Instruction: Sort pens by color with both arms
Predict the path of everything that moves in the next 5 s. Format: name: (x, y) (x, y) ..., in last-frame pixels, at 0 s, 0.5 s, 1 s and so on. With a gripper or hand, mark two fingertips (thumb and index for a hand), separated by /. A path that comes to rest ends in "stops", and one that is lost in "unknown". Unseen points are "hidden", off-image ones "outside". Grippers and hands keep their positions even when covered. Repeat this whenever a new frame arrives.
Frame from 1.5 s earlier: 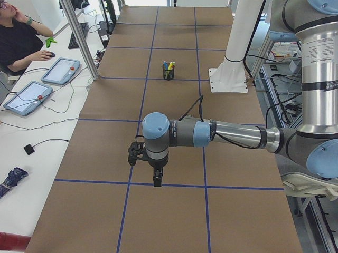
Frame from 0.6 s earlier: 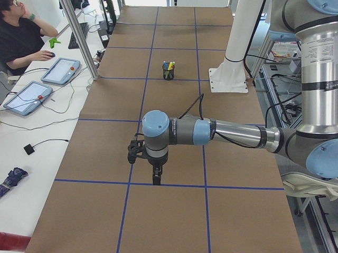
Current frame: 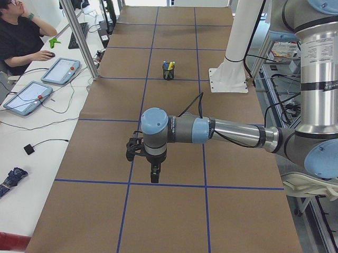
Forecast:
robot's left gripper: (156, 181)/(158, 162) (157, 181)/(159, 162) (157, 182)/(160, 163) (157, 181)/(160, 162) (157, 181)/(160, 162) (157, 181)/(160, 162) (157, 180)/(159, 161) (158, 177)/(160, 157) (157, 176)/(159, 157) (157, 175)/(159, 156) (156, 172)/(159, 153)
robot's right gripper: (173, 5)/(173, 0) (171, 5)/(171, 1) (171, 5)/(172, 1) (171, 5)/(172, 1) (166, 5)/(169, 1) (163, 8)/(166, 4) (159, 13)/(163, 10) (161, 22)/(164, 19) (159, 30)/(162, 27) (155, 36)/(159, 34) (158, 43)/(162, 40)

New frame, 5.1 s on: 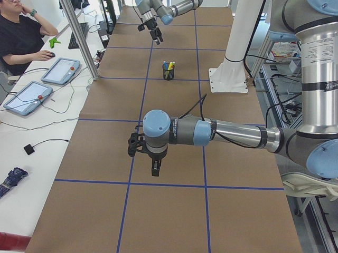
robot's right gripper: (159, 45)/(162, 42) (161, 51)/(162, 48) (162, 54)/(162, 52) (161, 57)/(161, 55) (162, 58)/(162, 56) (163, 61)/(162, 59) (163, 62)/(163, 60) (165, 63)/(164, 62) stops

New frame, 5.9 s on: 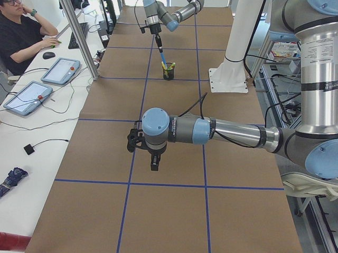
blue pen: (163, 59) (154, 50) (145, 41) (137, 36) (135, 41) (134, 46) (131, 49) (128, 52) (127, 54) (127, 57) (129, 62)
person's left-side hand: (55, 38)/(60, 42) (52, 30)/(57, 34) (50, 22)/(54, 25) (45, 14)/(49, 17) (34, 11)/(38, 12) (24, 7)/(27, 7) (18, 5)/(21, 4) outside outside (28, 3)/(30, 4) (34, 16)/(36, 18)
person's right-side hand with wristwatch: (23, 12)/(20, 5) (24, 12)/(21, 5) (24, 12)/(21, 5) (24, 11)/(21, 5) (23, 11)/(20, 5) (22, 11)/(19, 5) (25, 8)/(22, 4) (31, 4)/(28, 2) outside outside outside
robot's right gripper: (162, 52)/(161, 52) (155, 40)/(155, 40) (146, 27)/(146, 27) (138, 32)/(138, 31) (138, 40)/(139, 39) (136, 43)/(137, 42) (135, 49)/(136, 47) (132, 51)/(133, 50) (130, 51)/(130, 50) (131, 54)/(132, 51) (132, 54)/(133, 48)

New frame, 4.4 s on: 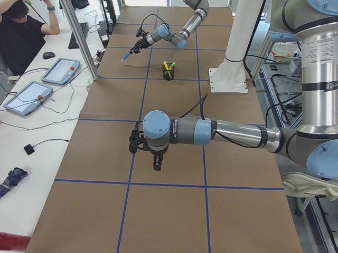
blue pen: (127, 56) (129, 61) (131, 67) stops
person's left-side hand: (26, 1)/(29, 2) (33, 13)/(35, 15) (39, 26)/(41, 28) (41, 31)/(43, 34) (41, 34)/(44, 37) (41, 36)/(44, 39) (42, 36)/(45, 39) (43, 35)/(47, 39) (47, 36)/(50, 39) (50, 36)/(54, 39) (52, 36)/(56, 40)
person's right-side hand with wristwatch: outside outside (58, 3)/(60, 0) (65, 7)/(68, 6) (74, 12)/(78, 12) (78, 14)/(82, 15) stops
robot's left gripper: (158, 165)/(160, 146) (158, 165)/(160, 145) (153, 153)/(155, 135) (145, 118)/(148, 101) (144, 88)/(153, 75) (155, 75)/(165, 65) (165, 69)/(174, 60) (170, 68)/(178, 59) (171, 71)/(179, 61) (170, 70)/(178, 61) (170, 71)/(176, 63)
robot's right gripper: (130, 53)/(131, 51) (133, 55)/(134, 49) (130, 43)/(131, 39) (128, 26)/(130, 23) (131, 15)/(133, 13) (137, 12)/(139, 10) (142, 12)/(143, 8) (147, 15)/(148, 12) (149, 19)/(149, 15) stops

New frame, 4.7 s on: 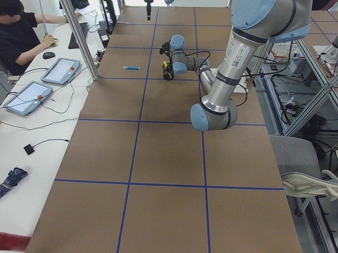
white marker with red cap: (169, 71) (169, 71) (169, 71) (169, 71) (169, 71) (169, 71) (169, 70) (167, 66) (164, 63) (161, 60) (151, 59)
robot's left gripper: (170, 71)/(177, 62) (170, 71)/(176, 63) (170, 71)/(175, 64) (170, 70)/(174, 65) (170, 71)/(174, 66) (170, 70)/(173, 67) (171, 68)/(173, 66) (170, 64)/(171, 62) (165, 62)/(166, 61) (164, 59)/(166, 57) (154, 59)/(155, 57)

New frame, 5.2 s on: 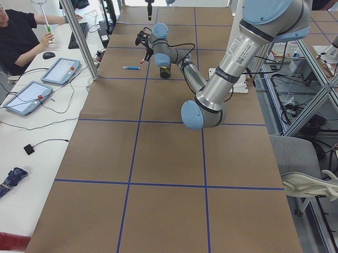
white marker with red cap: (145, 58) (140, 62) (135, 65) (133, 67) (131, 68) (131, 69) (133, 75) (134, 77) (134, 77) (134, 77) hidden
robot's left gripper: (147, 59)/(148, 57) (138, 61)/(139, 59) (138, 66)/(138, 64) (135, 66)/(136, 64) (134, 69)/(134, 67) (134, 69)/(135, 67) (134, 71)/(136, 61) (129, 66)/(132, 56) (123, 72)/(126, 62) (122, 83)/(125, 71) (124, 88)/(127, 76)
robot's right gripper: (150, 20)/(150, 17) (150, 20)/(149, 16) (149, 19)/(149, 16) (149, 19)/(149, 15) (149, 19)/(148, 15) (149, 18)/(148, 15) (149, 18)/(148, 15) (147, 17)/(147, 14) (146, 16)/(146, 14) (145, 22)/(145, 20) (145, 31)/(146, 28)

